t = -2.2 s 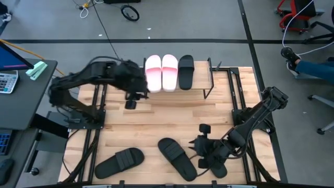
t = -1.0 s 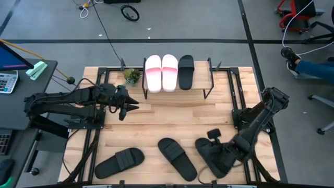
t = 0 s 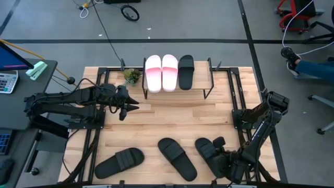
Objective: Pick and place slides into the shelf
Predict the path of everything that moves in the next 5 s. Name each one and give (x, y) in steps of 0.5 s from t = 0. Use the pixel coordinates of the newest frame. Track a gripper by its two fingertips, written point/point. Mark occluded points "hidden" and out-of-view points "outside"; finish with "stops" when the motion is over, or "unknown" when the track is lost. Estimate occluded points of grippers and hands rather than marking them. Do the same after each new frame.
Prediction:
black slide sandal: (211, 158) (211, 158) (211, 158) (211, 157) (210, 156) (210, 154) (207, 146) (201, 142) (196, 117) (195, 98) (198, 83)
robot's right gripper: (213, 157)/(211, 154) (211, 156)/(210, 153) (213, 158)/(212, 155) (212, 156)/(211, 153) (211, 157)/(211, 154) (210, 151)/(209, 148) (206, 143)/(206, 141) (201, 137)/(201, 137) (195, 123)/(195, 123) (204, 76)/(204, 76) (198, 65)/(198, 65)

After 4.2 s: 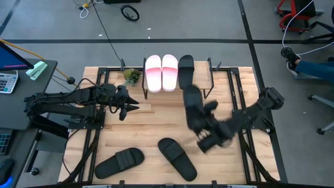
black slide sandal: (194, 108) (196, 92) (198, 76) (202, 68) (203, 69) (204, 72) (201, 71) (198, 71) (198, 72) (198, 72) (195, 72)
black slide sandal: (186, 72) (186, 72) (186, 71) (187, 70) (188, 70) (187, 70) (185, 69) (182, 69) (182, 69) (182, 69) (179, 70)
robot's right gripper: (195, 104)/(195, 103) (209, 68)/(209, 68) (198, 64)/(198, 64) (206, 66)/(206, 66) (210, 61)/(210, 61) (207, 65)/(207, 65) (199, 65)/(199, 65) (196, 68)/(196, 67) (199, 66)/(199, 64) (205, 66)/(205, 63) (211, 64)/(211, 64)

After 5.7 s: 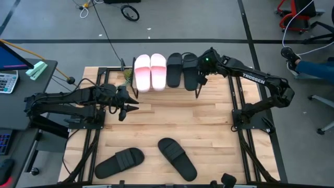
robot's right gripper: (199, 68)/(199, 68) (205, 63)/(205, 63) (196, 67)/(196, 67) (195, 69)/(195, 69) (203, 73)/(203, 73) (200, 129)/(200, 129) (189, 140)/(188, 139) (188, 148)/(187, 146) (182, 155)/(180, 153) stops

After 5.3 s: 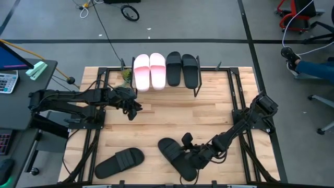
black slide sandal: (177, 159) (177, 153) (174, 147) (176, 127) (181, 108) (183, 104) stops
robot's right gripper: (181, 154)/(179, 149) (176, 148)/(174, 143) (173, 146)/(173, 145) (176, 117)/(176, 117) (184, 98)/(184, 98) (185, 99)/(186, 97) (182, 118)/(183, 114) (184, 125)/(184, 121) (183, 125)/(184, 119) (183, 126)/(184, 122) (183, 121)/(183, 119)

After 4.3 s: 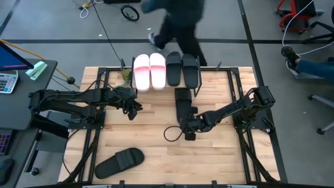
black slide sandal: (184, 104) (184, 104) (185, 99) (187, 89) stops
robot's left gripper: (142, 106)/(143, 109) (142, 106)/(143, 109) (142, 106)/(143, 109) (142, 106)/(143, 109) (142, 106)/(143, 109) (142, 106)/(143, 109) (142, 106)/(143, 109) (142, 106)/(143, 109) (148, 113)/(149, 116) (164, 119)/(163, 123) (141, 133)/(140, 137)
robot's right gripper: (183, 125)/(184, 121) (182, 122)/(183, 119) (183, 116)/(183, 115) (185, 104)/(185, 104) (185, 105)/(185, 105) (185, 104)/(185, 104) (186, 103)/(186, 103) (186, 106)/(185, 103) (186, 118)/(186, 115) (184, 123)/(184, 120) (184, 123)/(184, 120)

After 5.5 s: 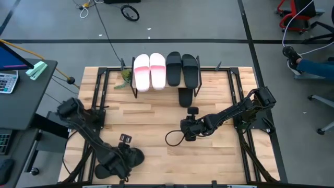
black slide sandal: (120, 163) (120, 163) (120, 163) (133, 149) (148, 133) (157, 126) (157, 126) (159, 126) (161, 126) (163, 123) (166, 111)
robot's left gripper: (128, 148)/(127, 152) (120, 157)/(118, 161) (119, 160)/(118, 163) (130, 151)/(130, 154) (145, 128)/(146, 131) (159, 122)/(159, 122) (163, 116)/(163, 116) (158, 129)/(158, 132) (158, 117)/(158, 124) (165, 116)/(165, 117) (167, 96)/(167, 96)
robot's right gripper: (183, 123)/(184, 120) (183, 122)/(184, 119) (183, 122)/(184, 119) (183, 123)/(183, 119) (182, 123)/(183, 120) (182, 123)/(183, 120) (184, 127)/(184, 124) (185, 131)/(185, 128) (185, 131)/(185, 128) (185, 131)/(185, 128) (193, 145)/(193, 141)

